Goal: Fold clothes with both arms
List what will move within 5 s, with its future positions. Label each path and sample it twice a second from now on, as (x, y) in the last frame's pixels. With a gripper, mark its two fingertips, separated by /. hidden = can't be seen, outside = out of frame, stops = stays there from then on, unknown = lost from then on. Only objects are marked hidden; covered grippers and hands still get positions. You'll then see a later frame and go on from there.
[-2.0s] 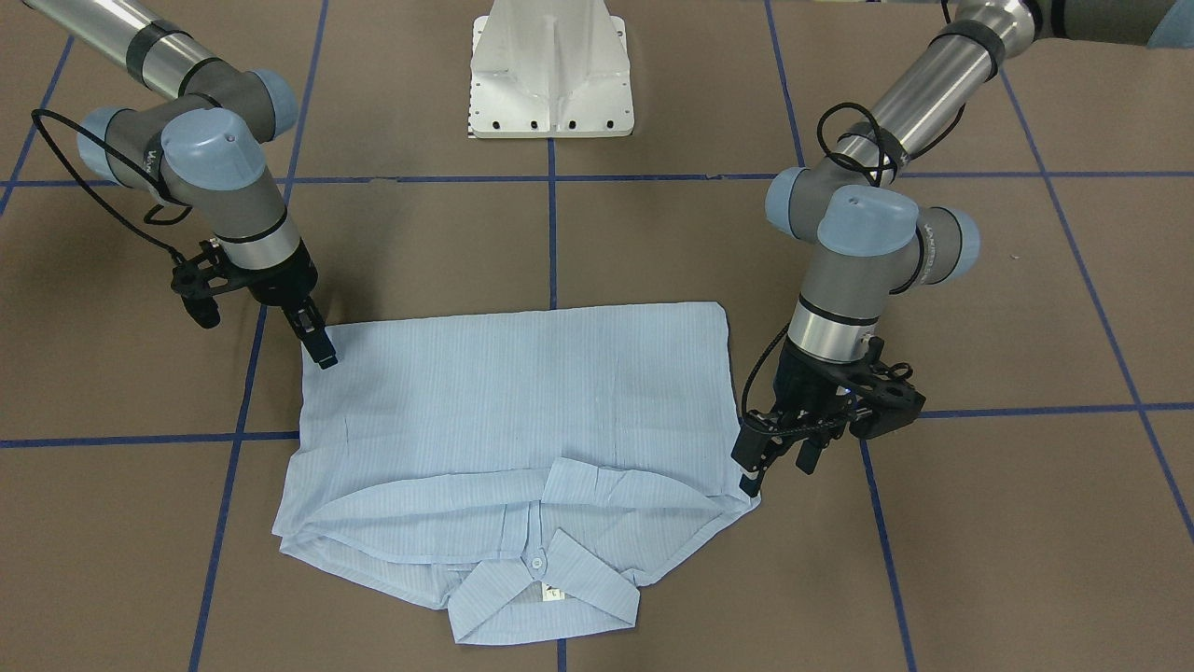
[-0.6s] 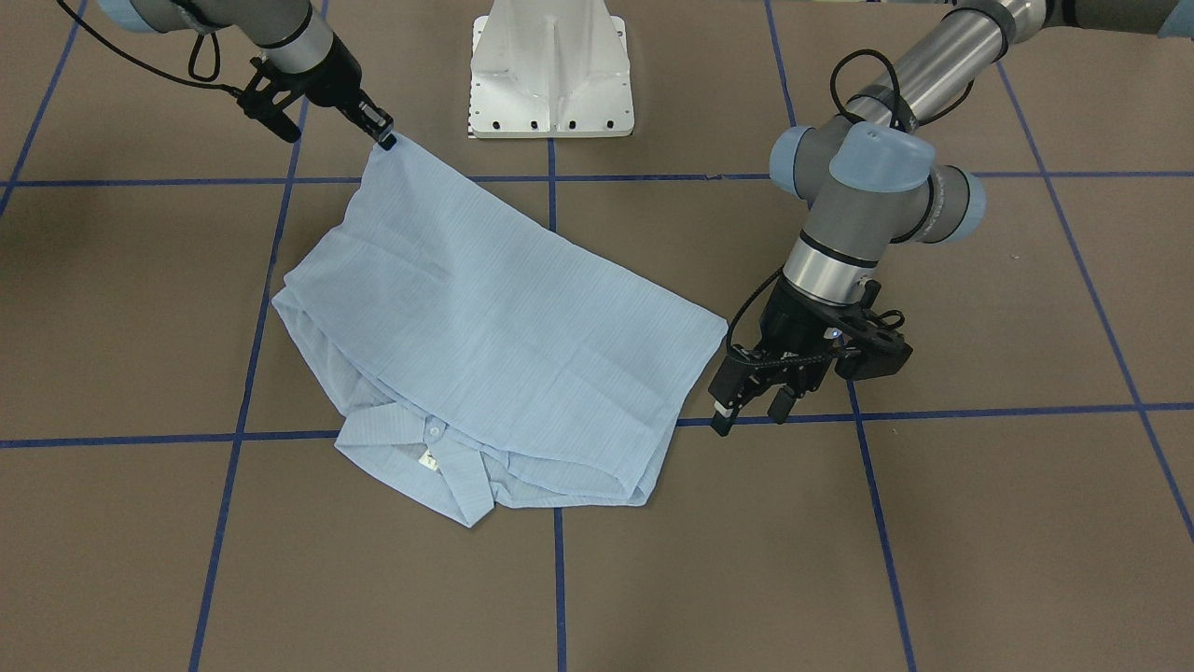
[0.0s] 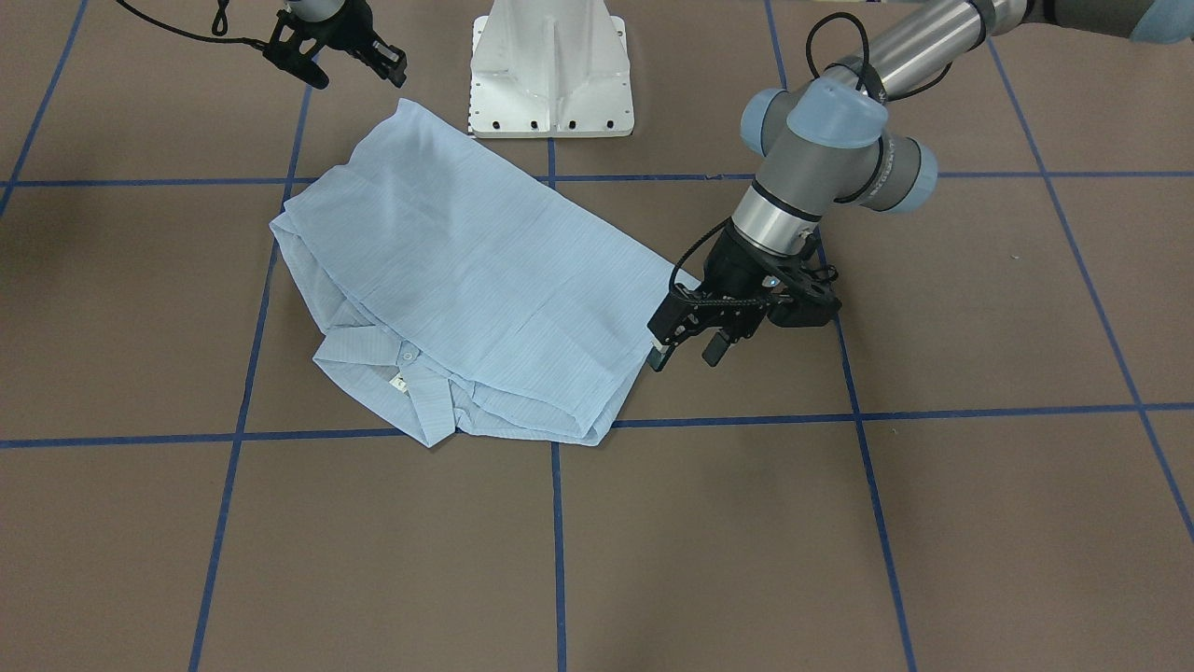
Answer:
robot's left gripper: (706, 365)/(655, 368) (667, 297)/(624, 294) (680, 242)/(637, 241) (680, 244)/(635, 251) (676, 243)/(629, 258) (675, 256)/(632, 271) (668, 266)/(641, 276) (670, 268)/(643, 279) (676, 270)/(648, 281) (683, 273)/(655, 285) (688, 274)/(661, 287)
robot's right gripper: (402, 85)/(389, 78) (402, 127)/(363, 103) (385, 264)/(354, 233) (379, 333)/(347, 298) (377, 348)/(342, 314) (380, 350)/(345, 316) (382, 351)/(347, 316) (382, 361)/(347, 326) stops

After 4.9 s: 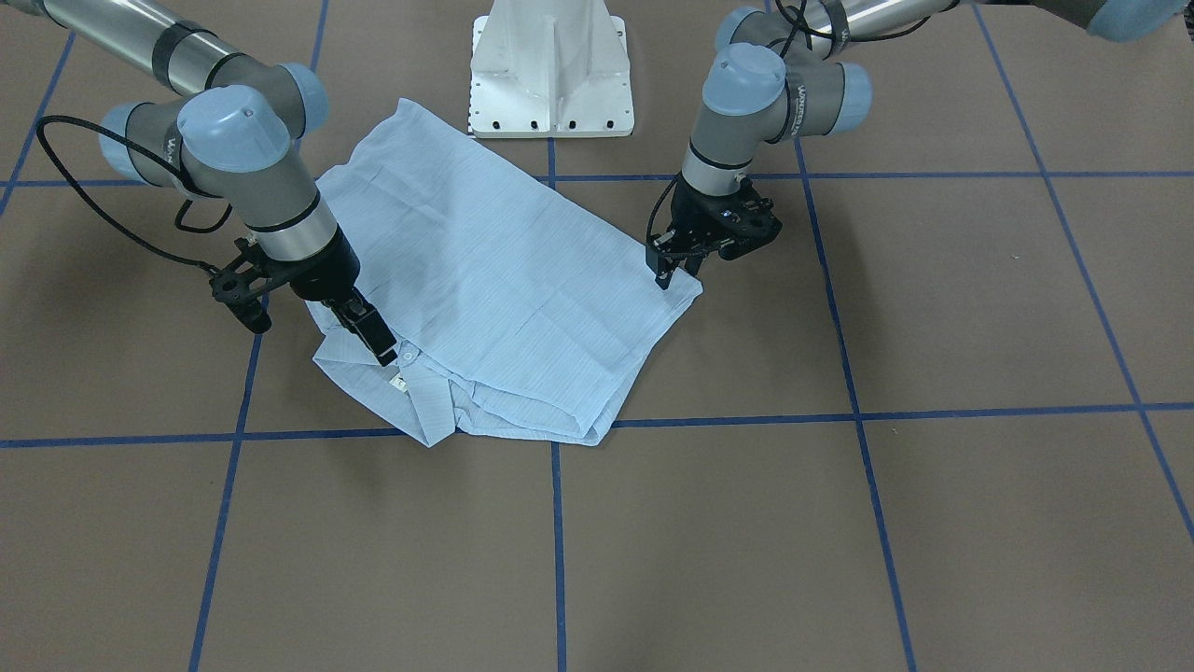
light blue collared shirt: (478, 291) (480, 292) (503, 298) (556, 343) (602, 385) (618, 403) stops
robot's left gripper: (688, 274)/(661, 287) (682, 281)/(670, 287) (702, 309)/(702, 309) (759, 383)/(758, 384) (790, 540)/(790, 540) (794, 567)/(793, 568) (810, 535)/(777, 549) (809, 480)/(778, 490) (814, 476)/(783, 485) (823, 473)/(793, 483) (824, 472)/(794, 482)
robot's right gripper: (389, 362)/(354, 327) (389, 362)/(354, 327) (392, 362)/(357, 327) (393, 363)/(357, 328) (397, 364)/(361, 329) (410, 361)/(373, 327) (488, 318)/(451, 289) (534, 230)/(503, 200) (544, 208)/(519, 179) (557, 217)/(531, 188) (556, 220)/(530, 191)

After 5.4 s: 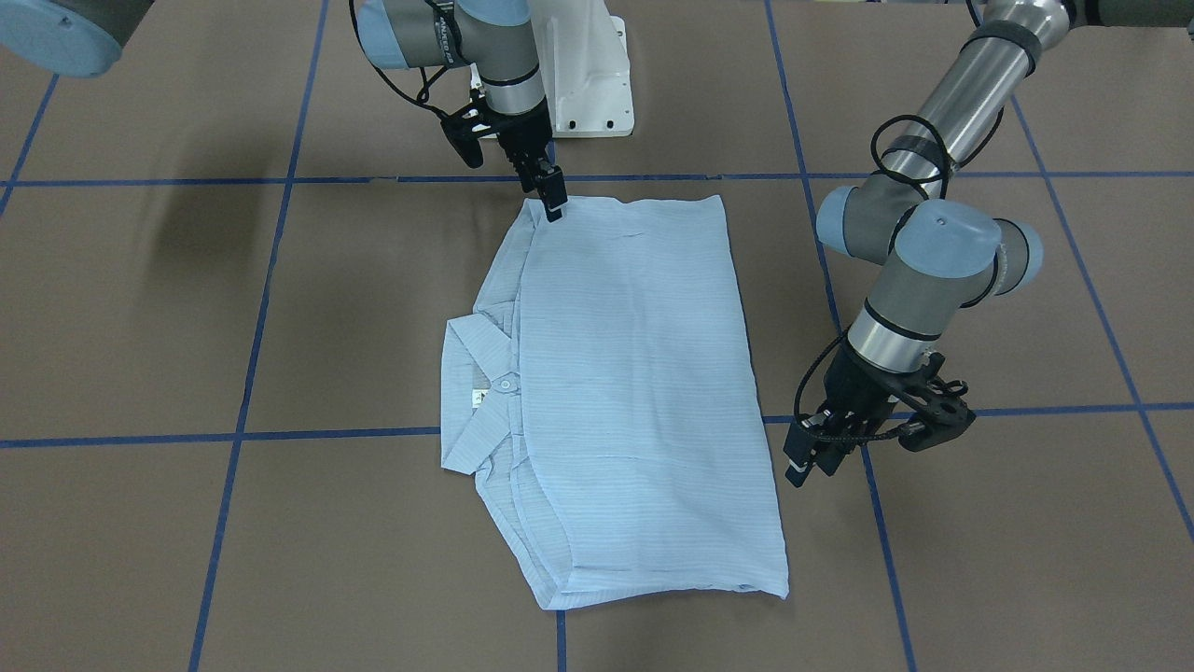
light blue collared shirt: (618, 403) (618, 403) (618, 403) (617, 402) (616, 401) (615, 399) (611, 396) (608, 393) (602, 388) (591, 380) (590, 377)
robot's left gripper: (823, 472)/(793, 482) (821, 471)/(791, 481) (821, 471)/(790, 481) (821, 471)/(791, 481) (820, 468)/(790, 477) (815, 443)/(788, 452) (727, 338)/(704, 344) (667, 207)/(646, 214) (663, 177)/(643, 186) (657, 164)/(638, 177) (660, 158)/(644, 173)
robot's right gripper: (555, 221)/(531, 193) (553, 220)/(530, 193) (555, 221)/(533, 196) (552, 219)/(539, 204) (547, 212)/(547, 211) (535, 206)/(535, 205) (520, 205)/(520, 205) (512, 202)/(512, 202) (496, 201)/(496, 201) (483, 194)/(483, 194) (486, 192)/(486, 192)

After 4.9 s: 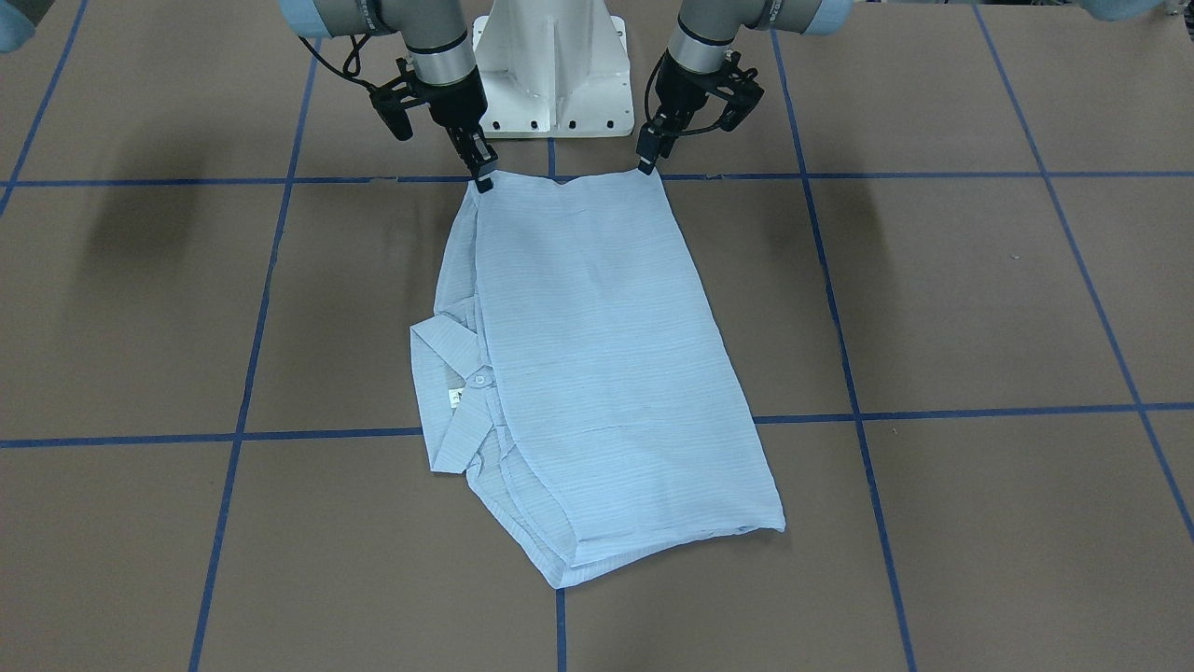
light blue collared shirt: (590, 377) (590, 377) (590, 377) (590, 377) (590, 377) (589, 376) (586, 362) (582, 350) (589, 376) (596, 394) (603, 410)
robot's left gripper: (660, 158)/(643, 174) (660, 159)/(646, 174) (655, 162)/(642, 174) (653, 164)/(641, 176) (652, 167)/(642, 176) (642, 168)/(642, 168) (628, 129)/(628, 130) (634, 111)/(634, 112) (654, 176)/(654, 176) (692, 273)/(692, 274) (736, 370)/(735, 370)
robot's right gripper: (486, 192)/(485, 192) (485, 192)/(485, 191) (485, 192)/(485, 192) (484, 192)/(484, 192) (484, 193)/(484, 193) (484, 193)/(484, 193) (476, 178)/(476, 178) (476, 180)/(476, 180) (479, 262)/(479, 262) (521, 373)/(521, 373) (569, 470)/(568, 469)

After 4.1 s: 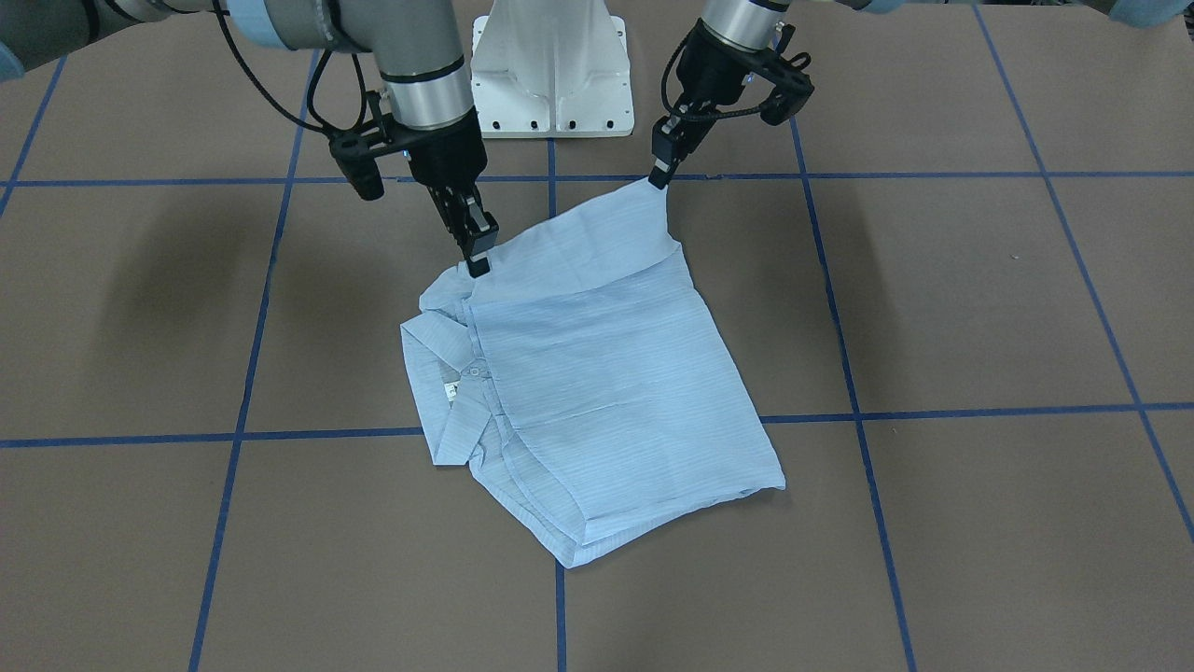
light blue collared shirt: (590, 379) (597, 396) (604, 412) (610, 428) stops
robot's left gripper: (656, 186)/(656, 186) (698, 286)/(697, 286) (742, 379)/(741, 379) (767, 436)/(767, 436) (777, 457)/(777, 457) (781, 470)/(781, 470) (786, 476)/(778, 483) (798, 479)/(784, 492) (800, 459)/(786, 470) (859, 415)/(839, 419) (1066, 406)/(1034, 402)
robot's right gripper: (482, 276)/(481, 275) (528, 386)/(528, 386) (572, 477)/(572, 476) (584, 511)/(583, 510) (585, 519)/(585, 519) (582, 522)/(582, 522) (578, 532)/(578, 532) (577, 543)/(572, 536) (570, 584)/(535, 543) (463, 569)/(402, 535) (223, 476)/(152, 456)

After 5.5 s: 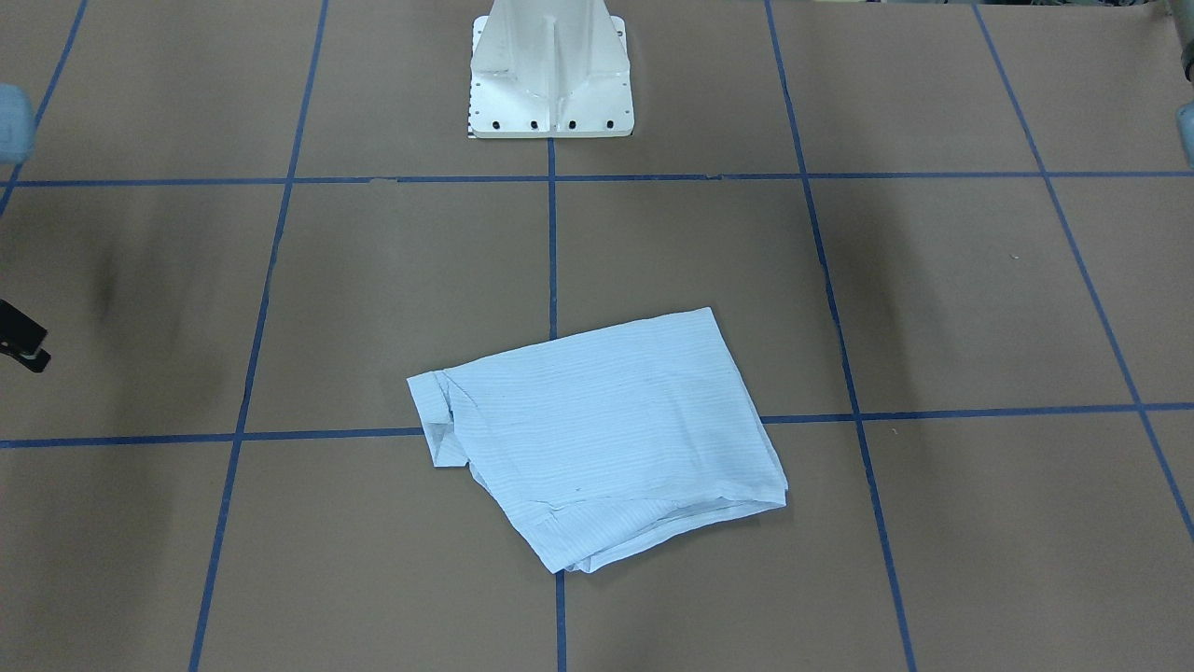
robot's left gripper: outside outside outside outside/(1192, 251) outside/(1190, 251) outside/(1187, 243) outside/(1181, 237) stops
robot's right gripper: (42, 366)/outside outside outside outside outside outside outside outside stops

